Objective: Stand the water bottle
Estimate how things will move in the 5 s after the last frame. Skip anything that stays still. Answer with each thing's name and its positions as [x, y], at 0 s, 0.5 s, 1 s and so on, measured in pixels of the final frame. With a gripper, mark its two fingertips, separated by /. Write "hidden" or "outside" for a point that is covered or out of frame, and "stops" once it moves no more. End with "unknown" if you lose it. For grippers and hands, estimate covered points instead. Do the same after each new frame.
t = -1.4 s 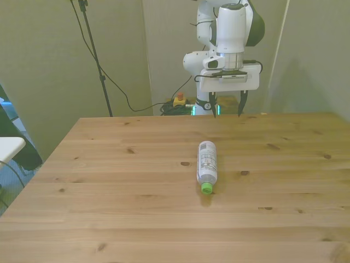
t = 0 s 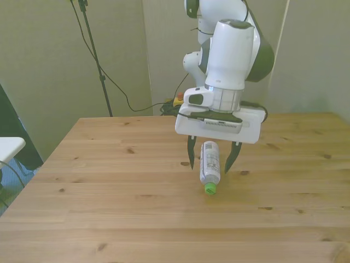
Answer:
white water bottle with green cap: [210, 165] [210, 165] [210, 165] [209, 165] [210, 163] [213, 162] [209, 163] [203, 172] [194, 184] [192, 201] [190, 206]
gripper: [195, 166]/[224, 171] [191, 183]/[220, 188] [190, 185]/[218, 191] [194, 186]/[212, 190] [200, 186]/[208, 188] [211, 171]/[220, 173] [196, 150]/[206, 154] [195, 157]/[205, 161] [186, 164]/[197, 168] [185, 185]/[196, 190] [185, 185]/[195, 190]

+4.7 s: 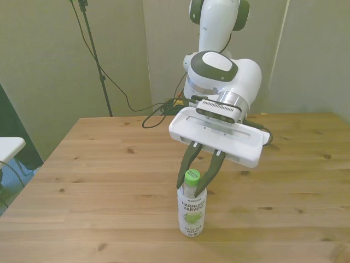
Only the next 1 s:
gripper: [185, 185]/[196, 190] [180, 183]/[199, 192] [183, 162]/[217, 175]

